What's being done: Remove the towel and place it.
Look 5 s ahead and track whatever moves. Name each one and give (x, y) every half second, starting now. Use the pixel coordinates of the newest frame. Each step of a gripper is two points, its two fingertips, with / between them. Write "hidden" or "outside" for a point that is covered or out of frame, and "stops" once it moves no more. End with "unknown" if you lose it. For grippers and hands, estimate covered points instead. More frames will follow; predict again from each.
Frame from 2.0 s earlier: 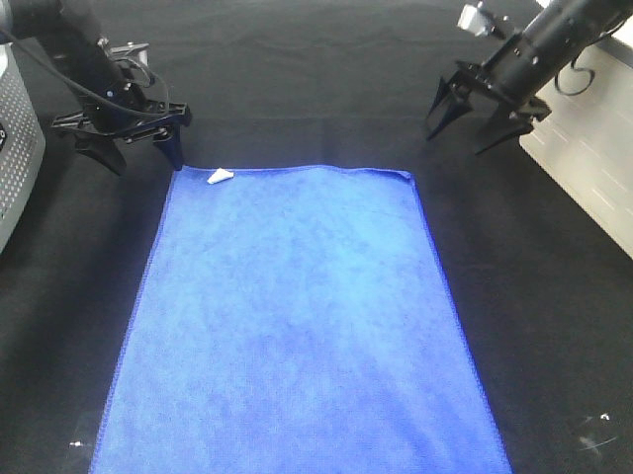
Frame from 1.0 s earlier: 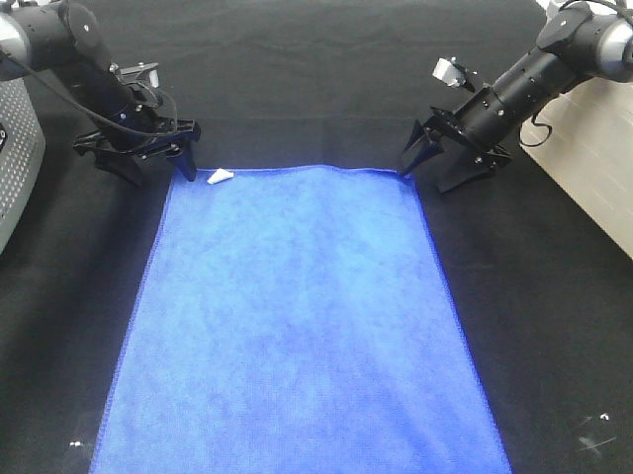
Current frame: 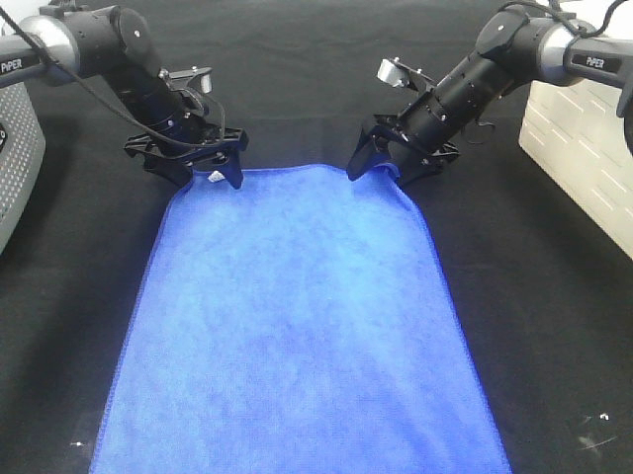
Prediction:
blue towel: (298, 336) (298, 336) (298, 336) (299, 335) (300, 333) (304, 320) (309, 299) (311, 288) (311, 293) (311, 305) (311, 307)
left gripper: (184, 186)/(238, 188) (193, 186)/(237, 188) (202, 187)/(224, 189) (209, 178)/(214, 179) (214, 161)/(219, 162) (218, 132)/(223, 132) (231, 92)/(237, 92) (246, 77)/(252, 75) (250, 94)/(256, 93) (253, 116)/(259, 114) (252, 122)/(259, 119)
right gripper: (351, 179)/(400, 186) (360, 183)/(398, 185) (371, 188)/(390, 187) (377, 181)/(382, 180) (378, 165)/(383, 164) (381, 129)/(386, 130) (379, 86)/(384, 89) (373, 71)/(377, 76) (372, 86)/(375, 92) (370, 116)/(373, 121) (369, 124)/(374, 129)

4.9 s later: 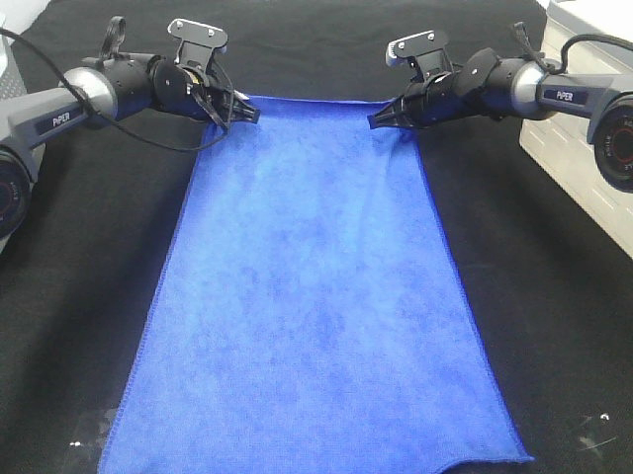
left gripper: (253, 120)/(259, 118) (244, 130)/(256, 123) (225, 132)/(246, 126) (150, 81)/(210, 95) (71, 0)/(133, 11) outside outside outside outside outside outside
right gripper: (369, 122)/(373, 127) (366, 134)/(380, 140) (368, 132)/(393, 134) (402, 76)/(455, 68) outside outside outside outside outside outside outside

